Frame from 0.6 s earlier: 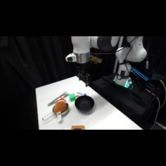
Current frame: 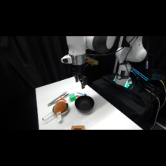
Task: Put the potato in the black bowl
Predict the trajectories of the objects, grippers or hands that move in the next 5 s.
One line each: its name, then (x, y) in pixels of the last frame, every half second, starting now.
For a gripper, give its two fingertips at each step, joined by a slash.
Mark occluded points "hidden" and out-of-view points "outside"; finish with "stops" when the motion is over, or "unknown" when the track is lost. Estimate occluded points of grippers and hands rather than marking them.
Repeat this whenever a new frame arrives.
brown plush potato toy: (60, 107) (60, 107) (60, 107) (60, 107) (60, 107) (60, 107) (59, 105) (60, 98) (70, 92) (79, 93) (81, 97)
robot gripper: (83, 88)/(77, 82) (72, 95)/(68, 89) (63, 102)/(60, 95) (62, 107)/(60, 101) (61, 110)/(59, 105) (59, 109)/(58, 106) (58, 106)/(57, 104) (59, 98)/(58, 96) (70, 91)/(68, 89) (80, 91)/(78, 89) (83, 95)/(79, 92)

